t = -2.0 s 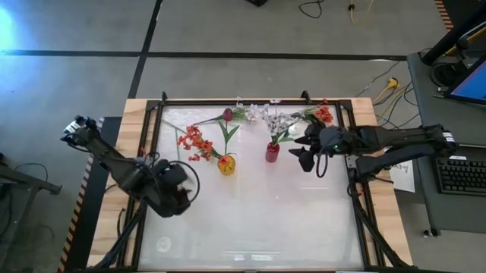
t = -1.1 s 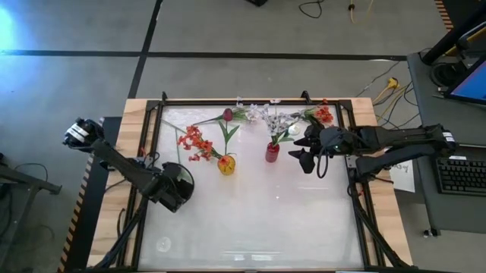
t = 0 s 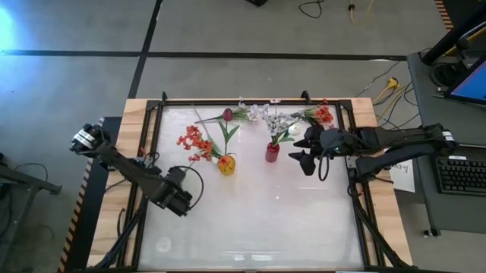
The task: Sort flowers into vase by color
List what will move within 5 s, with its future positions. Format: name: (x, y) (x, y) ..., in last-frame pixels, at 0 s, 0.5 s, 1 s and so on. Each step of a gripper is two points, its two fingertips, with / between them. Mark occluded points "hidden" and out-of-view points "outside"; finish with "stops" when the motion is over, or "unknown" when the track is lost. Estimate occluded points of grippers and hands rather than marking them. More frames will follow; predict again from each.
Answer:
dark red tulip: (174, 190) (164, 213) (208, 225) (219, 223) (229, 222) (232, 217) (225, 205) (222, 175) (224, 148) (225, 134) (223, 133)
robot's left gripper: (173, 184)/(173, 184) (161, 214)/(161, 214) (188, 226)/(188, 226) (217, 224)/(217, 224) (221, 218)/(221, 218) (223, 211)/(222, 216) (208, 190)/(209, 201) (201, 203)/(202, 213) (207, 212)/(206, 220) (204, 199)/(203, 205) (204, 199)/(204, 205)
robot's right gripper: (289, 154)/(293, 145) (291, 165)/(293, 154) (276, 199)/(274, 186) (256, 224)/(253, 211) (244, 229)/(243, 216) (243, 222)/(243, 222) (235, 215)/(235, 214) (219, 179)/(219, 179) (231, 147)/(231, 147) (225, 139)/(225, 139) (222, 141)/(223, 140)

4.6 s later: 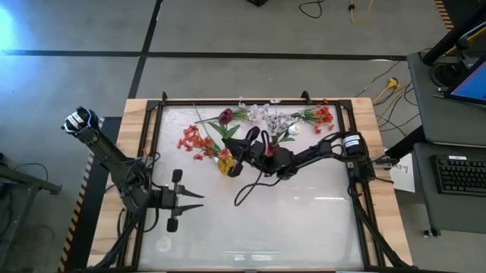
dark red tulip: (225, 132) (222, 133) (219, 139) (219, 143) (226, 146) (220, 152) stops
robot's left gripper: (204, 199)/(203, 205) (204, 199)/(204, 205) (204, 199)/(204, 205) (204, 199)/(204, 205) (204, 194)/(204, 200) (204, 194)/(204, 200) (204, 194)/(204, 200) (204, 194)/(204, 200) (204, 194)/(204, 200) (204, 191)/(204, 197) (201, 188)/(201, 194)
robot's right gripper: (224, 139)/(224, 139) (222, 142)/(222, 141) (220, 146)/(220, 145) (219, 149)/(221, 144) (222, 160)/(226, 148) (235, 172)/(239, 159) (285, 195)/(289, 185) (314, 162)/(322, 155) (324, 126)/(335, 124) (329, 97)/(339, 101) (315, 97)/(322, 103)

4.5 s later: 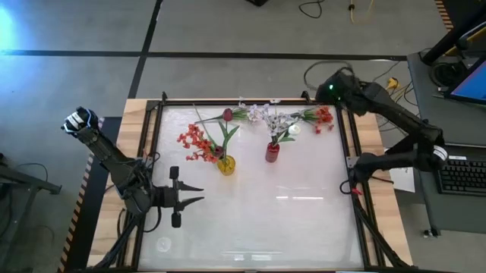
orange-red flower bunch: (314, 116) (314, 116) (314, 116) (314, 116) (314, 116) (314, 116) (314, 115) (314, 113) (314, 112) (314, 107) (314, 96)
robot's right gripper: (329, 97)/(339, 101) (315, 97)/(322, 103) (303, 105)/(311, 111) (302, 105)/(307, 112) (303, 107)/(306, 115) (303, 113)/(306, 121) (301, 110)/(307, 117) (302, 108)/(309, 113) (299, 109)/(306, 113) (304, 113)/(304, 113) (308, 101)/(309, 101)

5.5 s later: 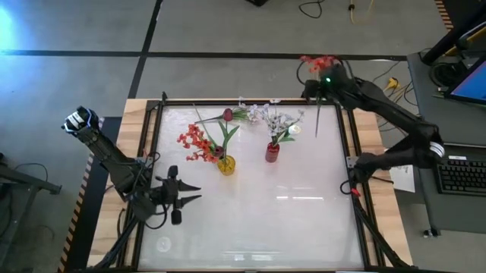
orange-red flower bunch: (319, 80) (325, 86) (325, 95) (326, 138) (298, 186) (268, 211) (250, 219) (244, 219) (239, 210) (229, 196) (200, 169)
robot's left gripper: (201, 190)/(201, 195) (203, 192)/(203, 198) (215, 206)/(215, 213) (234, 213)/(234, 220) (240, 213)/(240, 222) (247, 208)/(248, 226) (250, 209)/(250, 226) (250, 215)/(250, 218) (246, 210)/(246, 210) (232, 192)/(232, 192) (213, 170)/(213, 170)
robot's right gripper: (320, 86)/(321, 86) (322, 94)/(323, 93) (319, 104)/(319, 104) (318, 149)/(317, 149) (292, 197)/(292, 197) (264, 207)/(264, 207) (246, 214)/(246, 214) (241, 214)/(241, 212) (251, 213)/(250, 199) (261, 208)/(259, 193) (260, 206)/(260, 192)

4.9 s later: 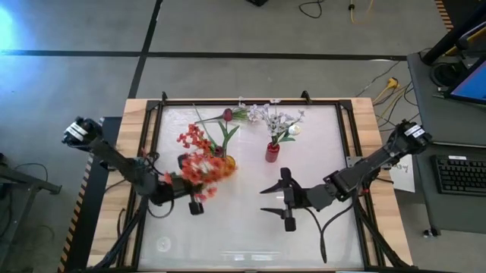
dark red tulip: (219, 153) (219, 153) (219, 153) (225, 156) (229, 165) stops
orange-red flower bunch: (201, 171) (197, 159) (196, 148) (204, 147) (205, 147) (207, 148) (209, 152) (209, 155) stops
robot's left gripper: (217, 176)/(217, 176) (212, 153)/(212, 153) (214, 151)/(214, 151) (219, 151)/(219, 151) (219, 150)/(219, 151) (221, 150)/(221, 150) (222, 151)/(223, 153) (218, 152)/(226, 165) (212, 157)/(222, 172) (202, 166)/(211, 182) (185, 161)/(196, 176)

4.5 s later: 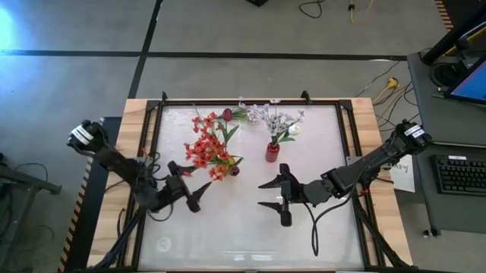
robot's left gripper: (202, 166)/(211, 182) (185, 161)/(196, 176) (176, 148)/(188, 164) (163, 109)/(179, 126) (188, 73)/(199, 91) (185, 68)/(191, 80) (200, 88)/(204, 99) (214, 101)/(216, 113) (216, 108)/(218, 119) stops
robot's right gripper: (258, 202)/(259, 188) (258, 202)/(259, 188) (258, 202)/(259, 188) (258, 202)/(258, 188) (255, 193)/(256, 180) (251, 176)/(254, 163) (251, 177)/(254, 164) (250, 175)/(253, 163) stops

